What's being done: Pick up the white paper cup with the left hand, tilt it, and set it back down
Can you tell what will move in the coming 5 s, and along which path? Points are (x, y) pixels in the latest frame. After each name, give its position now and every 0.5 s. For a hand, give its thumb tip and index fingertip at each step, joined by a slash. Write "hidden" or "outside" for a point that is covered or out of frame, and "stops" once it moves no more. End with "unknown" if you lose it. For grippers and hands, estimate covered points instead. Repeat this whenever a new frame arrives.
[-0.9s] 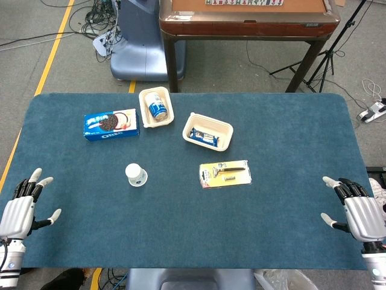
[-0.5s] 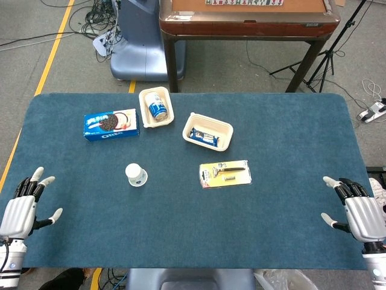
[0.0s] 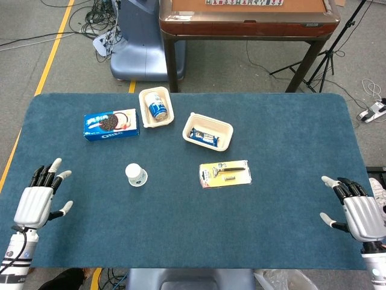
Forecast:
white paper cup: (136, 175) (136, 175) (136, 175) (136, 175) (136, 174) (140, 173) (146, 177) (140, 178) (133, 179) stops
left robot hand: (72, 202)/(71, 173) (110, 188)/(114, 163) (126, 181)/(132, 159) (133, 181)/(139, 160) (134, 180)/(138, 163) (136, 178)/(139, 162) (142, 181)/(144, 166) (135, 184)/(138, 166) (125, 185)/(131, 162) (129, 185)/(137, 162) (134, 189)/(143, 166)
right robot hand: (320, 214)/(325, 184) (319, 213)/(324, 183) (321, 213)/(325, 182) (324, 213)/(329, 183) (326, 213)/(331, 184) (327, 213)/(332, 184) (327, 213)/(332, 184) (328, 214)/(333, 184) (328, 214)/(332, 184) (329, 215)/(334, 185) (331, 216)/(337, 186)

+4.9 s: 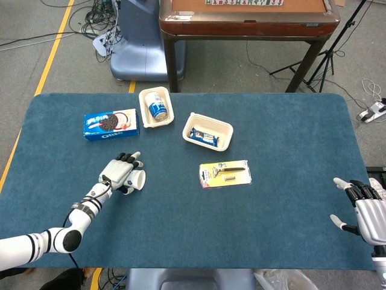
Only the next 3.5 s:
white paper cup: (132, 179) (133, 179) (135, 177) (135, 174) (134, 177) (126, 179) (122, 180) (121, 181)
left robot hand: (133, 188)/(142, 166) (136, 189)/(144, 170) (139, 187)/(144, 169) (137, 181)/(140, 163) (135, 183)/(137, 166) (128, 187)/(128, 161) (117, 188)/(117, 155) (89, 190)/(85, 156)

